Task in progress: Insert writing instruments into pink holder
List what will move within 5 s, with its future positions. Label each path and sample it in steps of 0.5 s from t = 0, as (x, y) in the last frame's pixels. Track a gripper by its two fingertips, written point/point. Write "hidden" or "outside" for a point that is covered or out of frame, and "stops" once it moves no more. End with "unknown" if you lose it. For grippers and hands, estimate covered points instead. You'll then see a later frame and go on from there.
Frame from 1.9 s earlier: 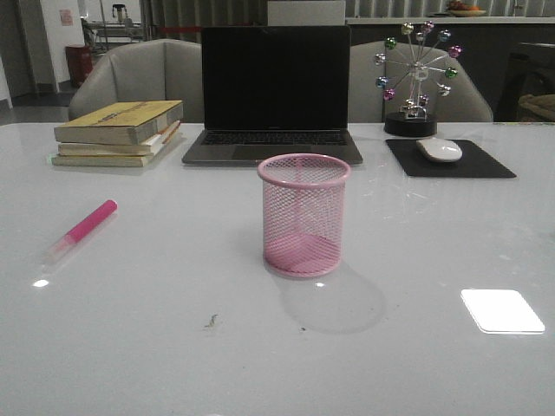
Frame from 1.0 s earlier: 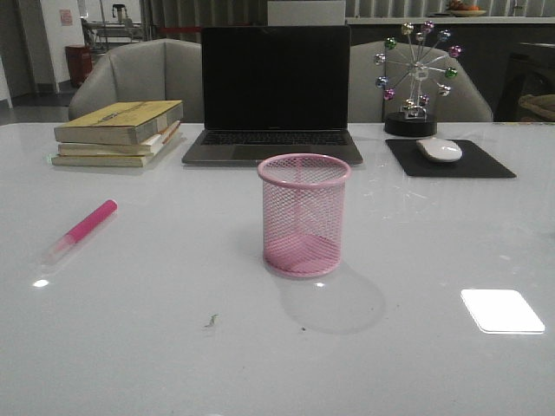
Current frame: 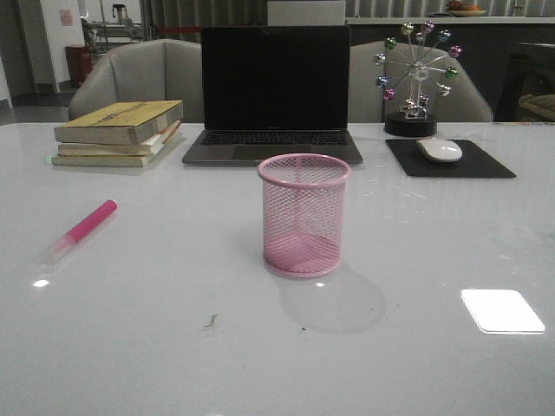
robot's right gripper: outside outside outside outside outside outside (552, 232)/outside outside outside outside outside

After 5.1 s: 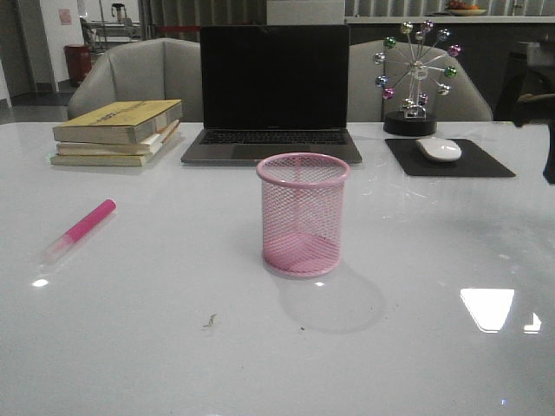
green highlighter pen: hidden (517, 63) (323, 36) (300, 148) (301, 196) stops
robot's left gripper: outside outside outside outside outside outside outside outside outside/(21, 121) (46, 179)/(99, 182) (77, 204)/(124, 207)
robot's right gripper: outside (501, 12)/(532, 14) outside (280, 105)/(305, 104) (273, 126)/(310, 124) (325, 20)/(369, 22) outside outside stops

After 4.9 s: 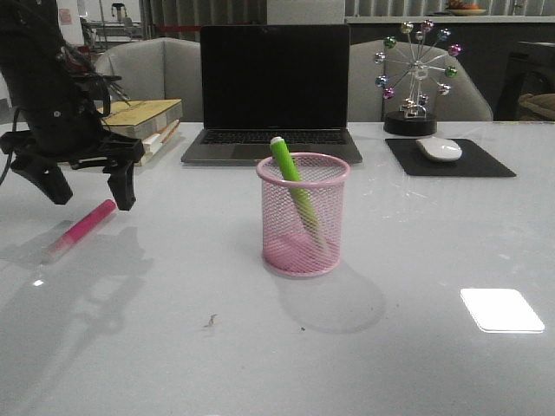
pink highlighter pen: (80, 232) (80, 232) (80, 232) (77, 232) (66, 187) (103, 124) (172, 69) (249, 40) (293, 104) (295, 148) (305, 180)
robot's left gripper: (73, 201)/(121, 204) (80, 211)/(122, 213) (80, 217)/(112, 219) (86, 220)/(103, 221) (85, 186)/(101, 187) (37, 87)/(56, 88) outside outside (303, 86)/(322, 89) (304, 128)/(322, 131) (298, 138)/(331, 145)

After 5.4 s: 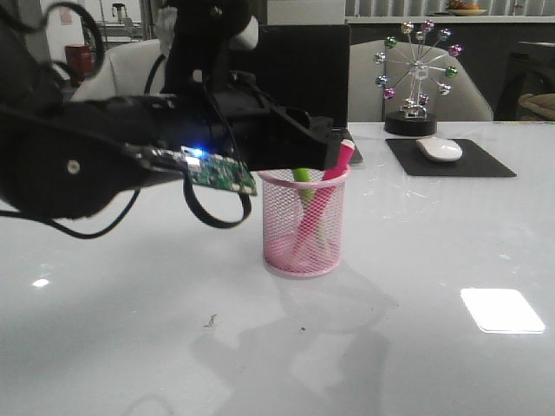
robot's left gripper: (295, 125)/(331, 132) (195, 47)/(234, 51) outside outside outside outside outside outside outside outside outside

